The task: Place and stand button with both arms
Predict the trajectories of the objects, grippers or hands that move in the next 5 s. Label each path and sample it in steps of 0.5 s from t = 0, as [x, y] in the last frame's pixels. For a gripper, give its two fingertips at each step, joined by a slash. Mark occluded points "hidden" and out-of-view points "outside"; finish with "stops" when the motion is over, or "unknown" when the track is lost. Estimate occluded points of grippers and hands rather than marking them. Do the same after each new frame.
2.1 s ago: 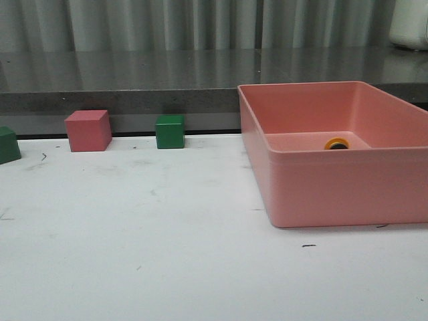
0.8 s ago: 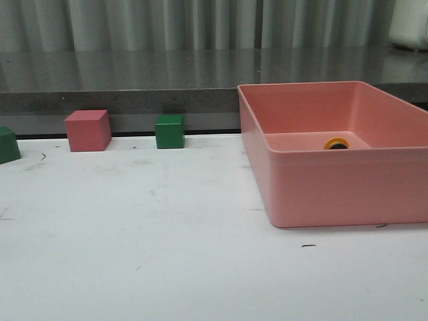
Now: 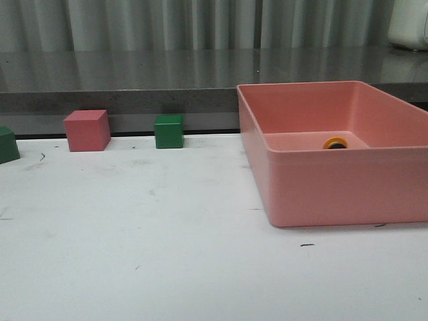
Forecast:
yellow-capped push button switch: [342, 159] [342, 159] [342, 159] [342, 159] [342, 159] [342, 159] [342, 159] [338, 130] [327, 50] [247, 20] [145, 131]
robot's right gripper: outside outside outside outside [352, 79]/[406, 84] [322, 136]/[368, 140] [321, 159]/[361, 163] [328, 168]/[354, 170] [331, 67]/[359, 71] [225, 24]/[256, 31] [118, 139]/[154, 141]

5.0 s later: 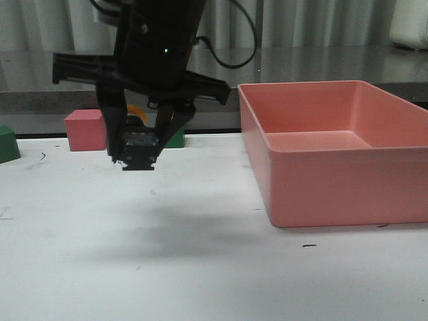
yellow-capped push button switch: [138, 139] [142, 182] [142, 194] [139, 197] stops
robot's right gripper: [118, 146]/[153, 148] [124, 189]/[155, 191] [124, 201]/[155, 203] [119, 199]/[156, 203] [100, 163]/[153, 171] [127, 87]/[136, 89] outside outside outside outside outside

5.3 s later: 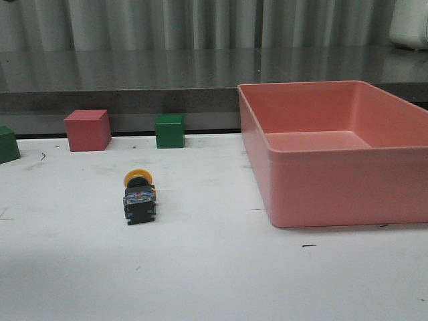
yellow-capped push button switch: [139, 197] [139, 197] [139, 197] [139, 197] [139, 197] [136, 195] [142, 181] [121, 135] [103, 105] [106, 102] [102, 154]
robot's left gripper: outside [52, 65]/[111, 54] [99, 147]/[151, 141] [103, 197]/[156, 191] [103, 200]/[157, 195] [120, 198]/[154, 194] [134, 179]/[160, 175] [121, 112]/[144, 113] [111, 65]/[136, 65] [99, 71]/[123, 72] [103, 131]/[125, 135]

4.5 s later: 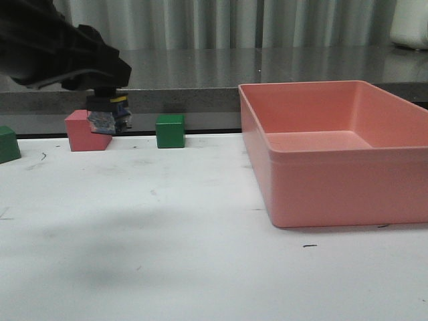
yellow-capped push button switch: [108, 104] [102, 156] [92, 176] [93, 178] stops
robot's left gripper: [101, 73]/[124, 75] [101, 134]/[123, 137] [87, 162]/[110, 163] [80, 162]/[117, 163] [90, 117]/[132, 117] [95, 69]/[98, 69] [50, 41]/[50, 41] outside outside outside outside

